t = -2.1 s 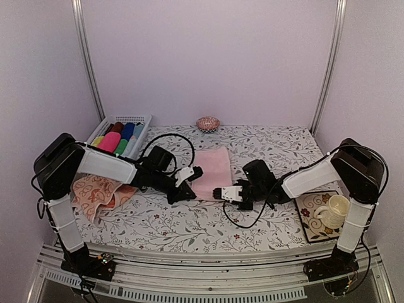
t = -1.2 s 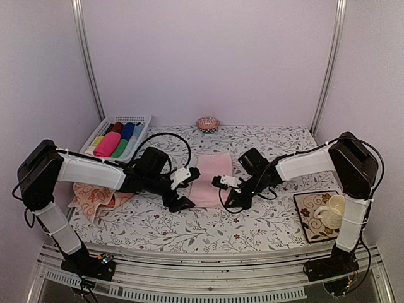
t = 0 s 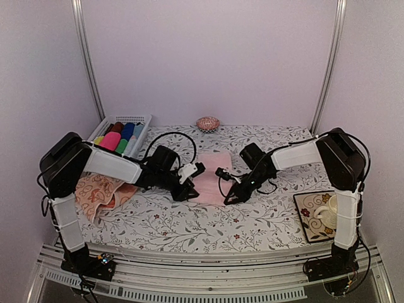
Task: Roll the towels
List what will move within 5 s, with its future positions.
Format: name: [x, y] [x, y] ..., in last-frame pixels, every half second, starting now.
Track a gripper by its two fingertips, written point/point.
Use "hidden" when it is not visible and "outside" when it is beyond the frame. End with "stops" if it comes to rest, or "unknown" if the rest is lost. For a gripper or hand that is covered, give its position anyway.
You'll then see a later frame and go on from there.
robot's left gripper: [193, 187]/[197, 195] [195, 188]/[199, 194] [197, 187]/[200, 193] [197, 187]/[201, 193] [197, 187]/[201, 192] [197, 187]/[201, 192] [197, 187]/[200, 192] [187, 183]/[197, 195] [182, 179]/[191, 202] [193, 191]/[196, 213] [201, 197]/[201, 217]
robot's right gripper: [227, 203]/[227, 202] [227, 199]/[231, 195] [235, 191]/[241, 176] [232, 208]/[232, 189] [228, 205]/[229, 188] [227, 204]/[227, 191] [222, 197]/[223, 189] [221, 197]/[221, 195] [221, 206]/[221, 204] stops

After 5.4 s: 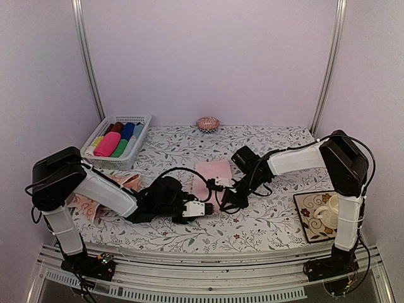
robot's left gripper: [200, 202]/[200, 213] [202, 208]/[202, 209] [203, 196]/[203, 197] [202, 205]/[202, 206] [203, 200]/[203, 200] [203, 200]/[203, 200] [203, 200]/[203, 200] [202, 199]/[202, 200] [192, 184]/[197, 195] [183, 183]/[188, 207] [193, 189]/[194, 212]
robot's right gripper: [221, 209]/[221, 207] [224, 211]/[224, 202] [238, 207]/[237, 188] [232, 204]/[230, 184] [228, 218]/[223, 201] [227, 212]/[224, 196] [223, 206]/[223, 192] [221, 200]/[221, 195] [220, 199]/[220, 197] [219, 205]/[219, 203] [216, 208]/[216, 206]

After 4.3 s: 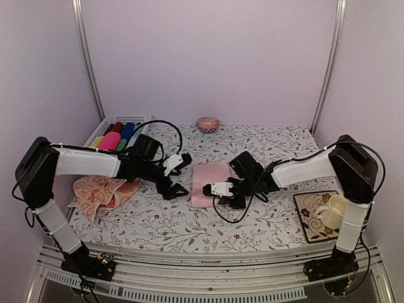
robot's left gripper: [181, 175]/[188, 194] [187, 188]/[190, 212] [201, 197]/[200, 217] [200, 203]/[200, 214] [201, 206]/[201, 208] [200, 201]/[200, 203] [204, 199]/[204, 201] [203, 197]/[203, 198] [203, 197]/[203, 197] [203, 196]/[203, 197] [190, 185]/[193, 198]
robot's right gripper: [219, 204]/[219, 201] [216, 206]/[216, 205] [216, 208]/[216, 207] [216, 208]/[216, 206] [217, 208]/[217, 204] [229, 209]/[229, 194] [233, 210]/[232, 191] [226, 208]/[224, 190] [223, 206]/[222, 190] [220, 197]/[220, 194] [219, 202]/[219, 199]

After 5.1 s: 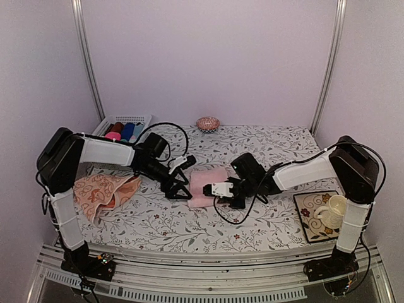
robot's left gripper: [188, 184]/[191, 197] [191, 187]/[192, 210] [199, 197]/[199, 217] [200, 198]/[200, 211] [201, 202]/[201, 203] [204, 204]/[204, 205] [205, 201]/[205, 201] [206, 198]/[206, 199] [205, 197]/[205, 197] [204, 196]/[204, 197] [192, 183]/[197, 191]
robot's right gripper: [218, 203]/[218, 200] [216, 204]/[216, 202] [214, 204]/[214, 202] [214, 204]/[215, 202] [215, 204]/[216, 200] [229, 208]/[230, 194] [232, 211]/[232, 194] [225, 209]/[224, 192] [222, 208]/[220, 192] [220, 198]/[219, 195] [219, 200]/[219, 197]

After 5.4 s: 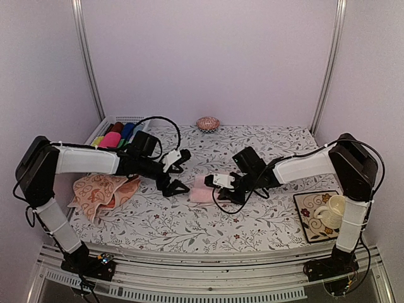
robot's left gripper: [183, 172]/[189, 191] [195, 185]/[197, 208] [201, 187]/[202, 203] [204, 193]/[204, 198] [209, 196]/[209, 199] [206, 191]/[207, 192] [208, 189]/[208, 190] stops
robot's right gripper: [219, 198]/[219, 196] [218, 196]/[218, 195] [218, 195]/[219, 194] [219, 196]/[220, 193] [228, 199]/[230, 188] [239, 203]/[239, 187] [228, 204]/[227, 187] [223, 200]/[223, 184] [223, 200]/[222, 182] [221, 199]/[220, 184] [220, 192]/[220, 186]

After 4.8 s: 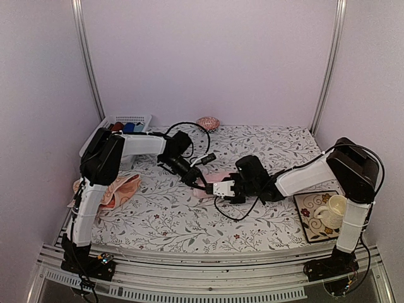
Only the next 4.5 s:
robot's left gripper: [207, 189]/[207, 190] [198, 184]/[201, 192] [188, 171]/[192, 190] [206, 187]/[206, 209] [207, 187]/[208, 208] [206, 189]/[206, 206] [208, 195]/[208, 197] [205, 194]/[205, 195] [204, 189]/[204, 189] [202, 188]/[202, 188]
robot's right gripper: [220, 193]/[219, 185] [220, 193]/[221, 187] [220, 192]/[220, 187] [219, 201]/[219, 197] [220, 196]/[220, 192] [221, 195]/[221, 191] [222, 197]/[224, 190] [238, 202]/[238, 187] [229, 200]/[227, 182] [224, 191]/[222, 175]

